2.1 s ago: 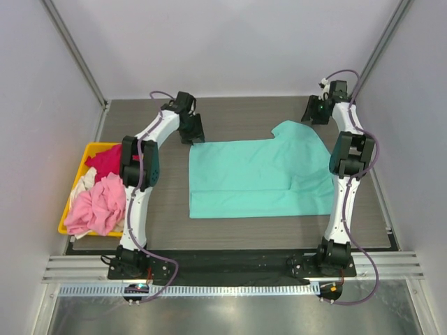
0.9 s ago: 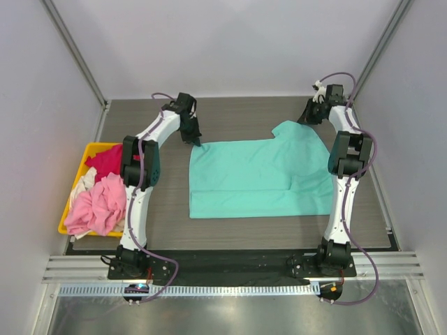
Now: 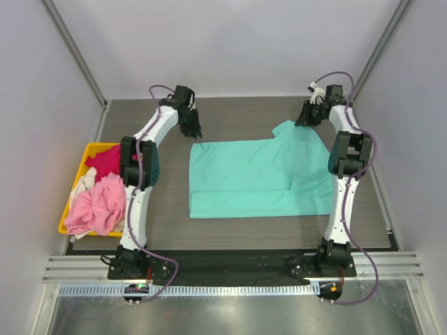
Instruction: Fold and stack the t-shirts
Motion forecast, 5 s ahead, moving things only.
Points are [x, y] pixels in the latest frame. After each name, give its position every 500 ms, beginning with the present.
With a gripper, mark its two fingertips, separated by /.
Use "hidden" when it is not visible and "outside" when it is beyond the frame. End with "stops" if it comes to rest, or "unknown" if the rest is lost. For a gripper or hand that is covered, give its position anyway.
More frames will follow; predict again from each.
teal t-shirt: [269, 174] [269, 174] [268, 174] [268, 173] [269, 173] [269, 179] [270, 184] [271, 186] stops
robot's left gripper: [198, 137]/[201, 136] [193, 142]/[200, 141] [196, 146]/[196, 146] [195, 147]/[195, 147] [195, 146]/[195, 146] [194, 151]/[194, 151] [196, 158]/[196, 158] [197, 163]/[197, 163] [197, 168]/[197, 168] [194, 160]/[202, 159] [202, 176]/[209, 175]
robot's right gripper: [295, 125]/[296, 125] [295, 125]/[295, 125] [295, 124]/[295, 124] [303, 124]/[303, 124] [313, 124]/[313, 124] [319, 146]/[319, 146] [325, 158]/[325, 158] [328, 165]/[328, 165] [328, 169]/[328, 169] [331, 168]/[334, 171] [311, 171]/[315, 174]

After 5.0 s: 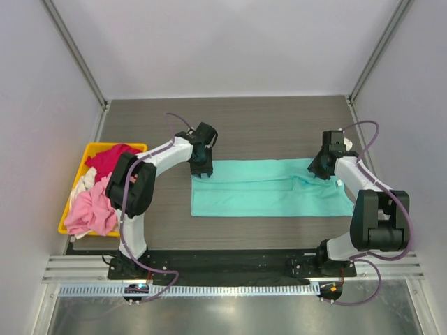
robot's left gripper: [202, 176]/[209, 175] [195, 174]/[206, 172] [193, 177]/[203, 175] [196, 179]/[198, 179] [197, 178]/[197, 178] [195, 183]/[195, 183] [195, 186]/[195, 186] [193, 186]/[199, 185] [203, 181]/[210, 180] [203, 185]/[209, 184] [203, 185]/[210, 184]
robot's right gripper: [311, 171]/[316, 174] [320, 170]/[328, 175] [321, 177]/[328, 184] [324, 181]/[324, 181] [328, 176]/[328, 176] [330, 182]/[330, 182] [329, 189]/[329, 189] [326, 186]/[331, 190] [316, 164]/[324, 168] [324, 178]/[331, 183] [323, 169]/[331, 174]

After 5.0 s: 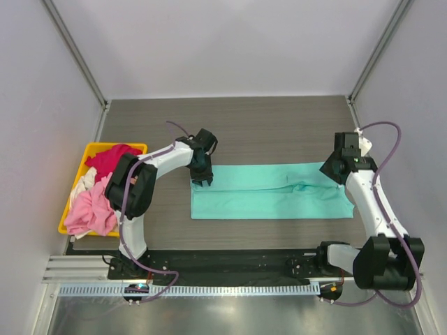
robot's right gripper: [325, 172]/[333, 177] [295, 160]/[302, 163] [296, 178]/[304, 179] [307, 192]/[313, 195] [301, 164]/[308, 167] [286, 171]/[294, 172] [293, 183]/[301, 184] [299, 194]/[305, 195] [302, 194]/[308, 198] [294, 185]/[299, 188] [290, 193]/[295, 196]

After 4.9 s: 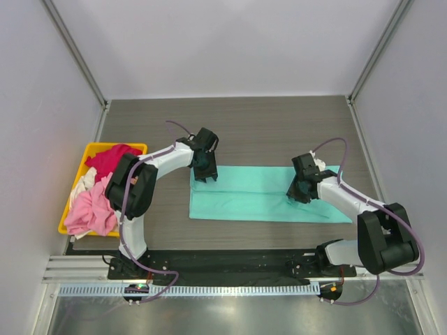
teal t-shirt: [269, 194] [268, 195] [268, 192] [261, 179] [256, 168] [261, 165] [269, 173] stops
robot's left gripper: [207, 181]/[215, 179] [207, 181]/[216, 179] [200, 184]/[209, 182] [196, 169]/[207, 166] [205, 188]/[215, 188] [221, 211]/[231, 213] [257, 227]/[268, 229] [233, 191]/[245, 191] [208, 195]/[220, 195] [206, 199]/[217, 199] [206, 200]/[216, 199]
robot's right gripper: [290, 196]/[295, 199] [302, 181]/[307, 184] [311, 188]/[316, 191] [300, 162]/[305, 165] [287, 136]/[293, 138] [293, 128]/[302, 131] [311, 145]/[320, 150] [312, 143]/[319, 147] [312, 137]/[318, 141] [315, 139]/[315, 139] [316, 137]/[316, 137]

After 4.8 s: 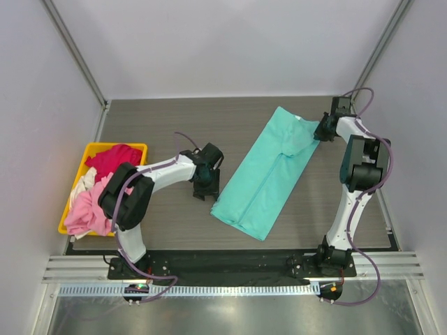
teal t-shirt: [267, 173] [267, 173] [267, 173] [267, 173] [267, 173] [269, 172] [268, 171] [269, 174] [269, 175] [263, 169] [256, 165]
robot's left gripper: [206, 200]/[216, 199] [206, 200]/[217, 199] [205, 199]/[216, 198] [207, 193]/[219, 192] [211, 205]/[217, 205] [215, 216]/[224, 215] [220, 210]/[230, 210] [230, 219]/[230, 219] [228, 228]/[238, 228] [214, 209]/[225, 208] [219, 214]/[230, 213]
robot's right gripper: [316, 138]/[316, 138] [318, 142]/[318, 142] [317, 144]/[320, 146] [314, 145]/[321, 151] [307, 161]/[312, 164] [304, 143]/[306, 144] [300, 140]/[308, 145] [293, 150]/[300, 154] [264, 146]/[268, 147] [244, 136]/[249, 137] [245, 135]/[253, 137]

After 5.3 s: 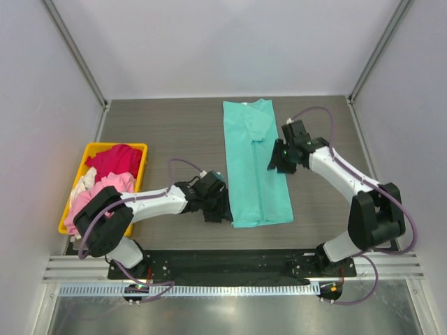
teal t-shirt: [256, 165] [256, 165] [256, 165] [256, 165] [254, 165] [253, 165] [253, 164] [253, 159] [253, 148] [253, 138] [255, 133]
robot's left gripper: [222, 221]/[232, 219] [225, 224]/[235, 222] [227, 223]/[235, 222] [230, 222]/[233, 222] [226, 220]/[234, 218] [222, 224]/[229, 223] [226, 224]/[226, 224] [234, 209]/[234, 209] [233, 178]/[233, 178] [231, 156]/[231, 156] [232, 141]/[232, 141]
robot's right gripper: [268, 168]/[277, 171] [283, 208]/[293, 211] [288, 211]/[295, 215] [291, 219]/[292, 220] [284, 220]/[284, 220] [282, 220]/[282, 220] [281, 219]/[281, 219] [280, 201]/[280, 201] [270, 169]/[270, 169] [272, 145]/[272, 145] [272, 131]/[272, 131]

